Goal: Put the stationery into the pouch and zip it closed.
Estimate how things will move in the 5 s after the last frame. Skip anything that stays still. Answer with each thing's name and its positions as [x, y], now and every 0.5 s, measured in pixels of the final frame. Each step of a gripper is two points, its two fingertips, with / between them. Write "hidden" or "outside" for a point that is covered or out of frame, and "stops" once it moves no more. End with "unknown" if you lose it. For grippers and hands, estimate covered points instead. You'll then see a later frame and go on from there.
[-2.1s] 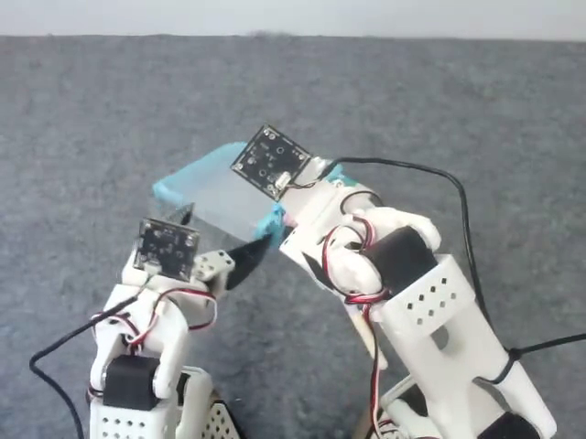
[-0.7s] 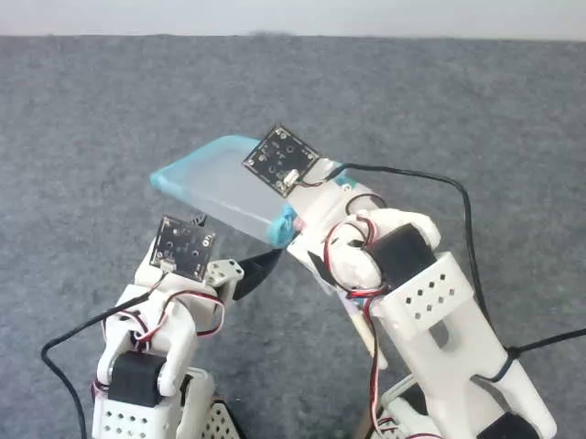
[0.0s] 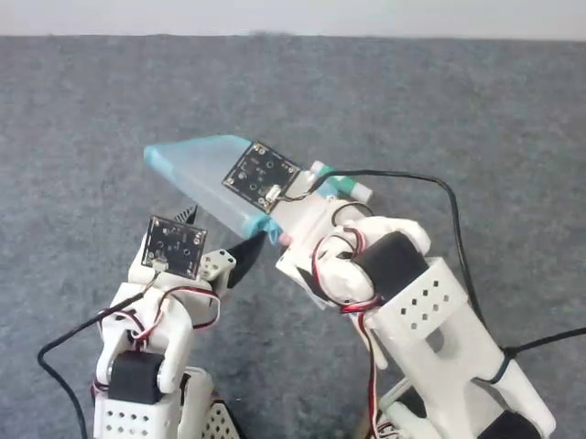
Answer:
translucent blue zipper pouch: [238, 179] [233, 174] [230, 159] [231, 155] [230, 151] [230, 150] [226, 146] [223, 145] [224, 146] [224, 147] [217, 152]
left gripper: [197, 205]/[266, 230] [199, 204]/[251, 220] [201, 202]/[241, 215] [205, 197]/[239, 209] [202, 197]/[223, 206] [201, 197]/[217, 205] [190, 195]/[206, 204] [182, 196]/[201, 202] [166, 199]/[201, 203] [149, 203]/[201, 204] [118, 209]/[169, 195]
right gripper: [283, 226]/[290, 219] [282, 228]/[290, 220] [280, 236]/[290, 227] [278, 245]/[296, 229] [262, 265]/[288, 242] [244, 275]/[277, 249] [237, 263]/[263, 241] [235, 254]/[256, 234] [242, 257]/[263, 237] [249, 261]/[269, 241] [273, 245]/[295, 224]

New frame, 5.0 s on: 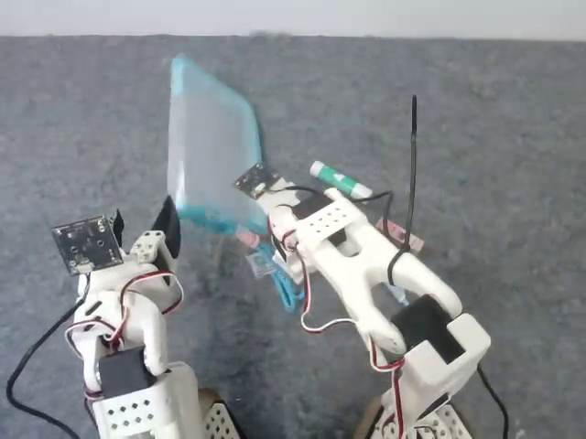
translucent blue zipper pouch: [217, 152] [207, 181] [207, 181] [207, 181] [207, 181] [226, 167] [241, 173] [244, 183] [243, 189] [231, 180] [222, 168]
left gripper: [118, 209]/[169, 195] [102, 214]/[153, 194] [82, 240]/[124, 230] [63, 265]/[95, 266] [44, 291]/[66, 302] [112, 263]/[137, 271] [169, 224]/[222, 242] [196, 208]/[266, 233] [192, 207]/[261, 230] [188, 207]/[244, 222] [190, 209]/[218, 217]
right gripper: [273, 245]/[295, 224] [309, 223]/[330, 205] [287, 236]/[302, 217] [265, 249]/[275, 230] [243, 262]/[247, 242] [282, 229]/[288, 218] [295, 230]/[303, 222] [289, 241]/[297, 234] [286, 239]/[294, 232] [291, 237]/[303, 224] [301, 265]/[327, 238]

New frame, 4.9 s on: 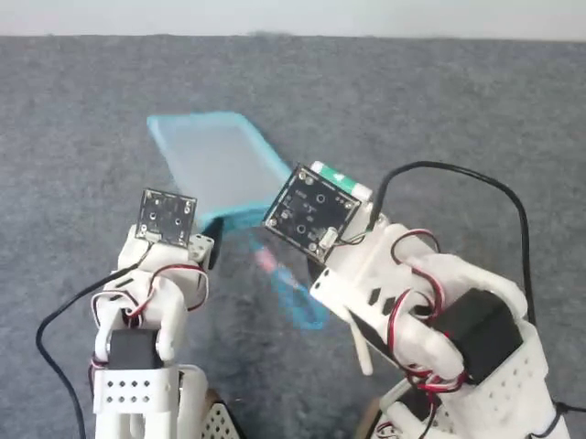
translucent blue zipper pouch: [223, 169] [220, 166] [220, 164] [220, 162] [221, 163] [257, 176] [272, 187] [255, 181] [255, 183] [239, 183] [224, 175]
left gripper: [190, 209]/[223, 218] [190, 209]/[201, 212] [190, 209]/[201, 212] [188, 207]/[199, 210] [188, 207]/[199, 209] [190, 208]/[208, 211] [192, 211]/[205, 214] [177, 210]/[186, 213] [178, 214]/[188, 218] [165, 216]/[175, 218] [163, 217]/[174, 219]
right gripper: [309, 263]/[333, 236] [271, 271]/[300, 244] [232, 275]/[263, 253] [231, 269]/[256, 249] [236, 255]/[247, 244] [268, 252]/[277, 244] [292, 260]/[301, 253] [323, 252]/[331, 245] [356, 239]/[364, 232] [373, 253]/[396, 230] [386, 242]/[412, 223]

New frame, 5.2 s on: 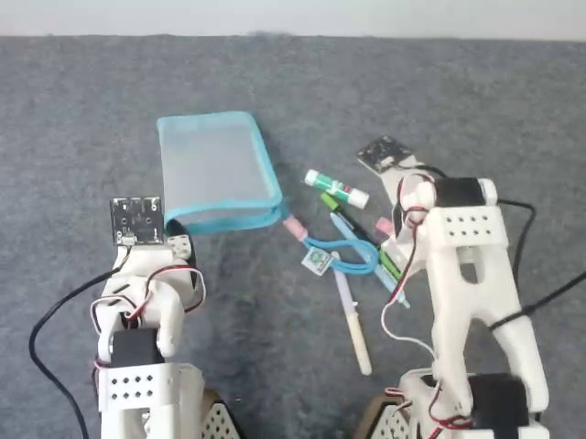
translucent blue zipper pouch: [218, 172] [218, 172] [218, 172] [218, 172] [218, 172] [218, 172] [226, 171] stops
pink eraser: [400, 235] [400, 235] [399, 234] [397, 233] [407, 216] [296, 247] [276, 229] [261, 205] [246, 180] [250, 155] [253, 143]
left gripper: [163, 218]/[173, 219] [163, 218]/[173, 219] [163, 218]/[173, 219] [163, 218]/[173, 219] [163, 218]/[173, 219] [164, 218]/[174, 219] [180, 216]/[190, 219] [189, 217]/[198, 220] [195, 218]/[205, 222] [191, 220]/[200, 223] [188, 220]/[197, 224]
right gripper: [392, 237]/[418, 220] [387, 241]/[412, 222] [391, 243]/[410, 227] [397, 243]/[408, 233] [406, 225]/[417, 216] [301, 259]/[309, 246] [277, 237]/[285, 225] [266, 215]/[281, 201] [259, 194]/[282, 176] [331, 189]/[357, 172] [361, 193]/[384, 175]

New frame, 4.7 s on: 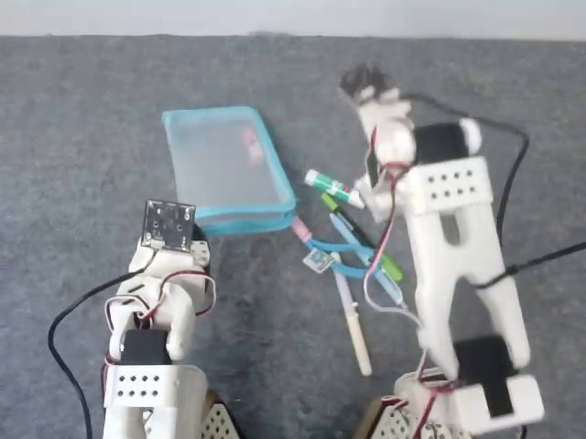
pink eraser: [253, 145] [253, 141] [253, 137] [253, 137] [253, 137] [253, 137] [253, 137] [253, 137] [251, 136] [245, 134] [240, 132]
green and white glue stick: [337, 187] [337, 187] [337, 187] [339, 188] [340, 189] [342, 193] [359, 179] [306, 217] [260, 242] [255, 216] [251, 190]
left gripper: [188, 220]/[197, 224] [188, 220]/[197, 224] [188, 220]/[197, 224] [190, 220]/[199, 224] [190, 220]/[200, 224] [190, 220]/[200, 224] [190, 220]/[200, 224] [190, 220]/[200, 224] [193, 221]/[202, 225] [199, 222]/[208, 226] [205, 223]/[214, 227]
right gripper: [368, 189]/[394, 172] [356, 196]/[378, 177] [344, 202]/[363, 181] [346, 200]/[362, 182] [345, 201]/[357, 185] [346, 204]/[357, 190] [361, 192]/[372, 179] [313, 232]/[324, 219] [268, 258]/[279, 243] [260, 230]/[272, 215] [251, 201]/[265, 187]

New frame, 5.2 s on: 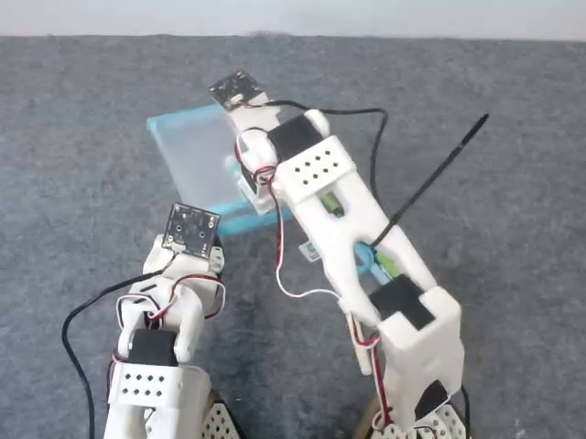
green and white glue stick: [249, 179] [248, 171] [247, 166] [247, 166] [247, 166] [247, 166] [248, 165] stops
green and black pen: [362, 237] [362, 237] [362, 237] [362, 237] [362, 237] [376, 239] [370, 245] [312, 246] [299, 240] [282, 250] [286, 290]
left gripper: [207, 223]/[216, 228] [189, 221]/[198, 225] [178, 220]/[187, 223] [179, 220]/[188, 223] [180, 220]/[189, 223] [180, 220]/[190, 223] [183, 220]/[192, 223] [188, 220]/[197, 224] stops
right gripper: [247, 190]/[262, 176] [309, 225]/[328, 209] [357, 252]/[379, 235] [370, 258]/[389, 241] [372, 255]/[384, 244] [384, 255]/[393, 248] [382, 264]/[389, 257] [337, 274]/[344, 266] [318, 261]/[326, 252] [299, 260]/[309, 248] [304, 269]/[320, 253]

